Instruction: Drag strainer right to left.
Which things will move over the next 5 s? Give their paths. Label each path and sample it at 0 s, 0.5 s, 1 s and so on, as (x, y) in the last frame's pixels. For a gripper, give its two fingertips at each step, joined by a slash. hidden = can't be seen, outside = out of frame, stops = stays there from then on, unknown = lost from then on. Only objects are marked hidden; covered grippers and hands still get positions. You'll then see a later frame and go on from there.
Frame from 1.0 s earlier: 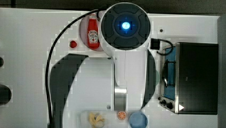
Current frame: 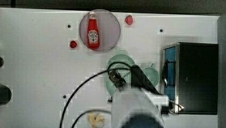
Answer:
green oval strainer: (121, 76) (121, 76) (121, 76) (119, 75) (116, 75) (108, 77) (99, 76) (83, 77) (72, 77) (64, 75) (57, 76)
gripper: (131, 96)/(117, 77) (120, 94)/(114, 79) (113, 83)/(111, 68) (114, 88)/(112, 74) (107, 85)/(106, 71) (96, 86)/(94, 72) (87, 84)/(87, 70) (75, 84)/(75, 70) (61, 85)/(61, 70) (50, 81)/(51, 66) (48, 84)/(49, 70)

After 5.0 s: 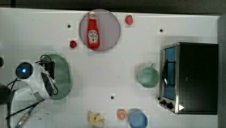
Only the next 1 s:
green oval strainer: (57, 77) (50, 77) (47, 77)
gripper: (48, 84)/(48, 70) (40, 84)/(41, 69) (42, 84)/(42, 70)

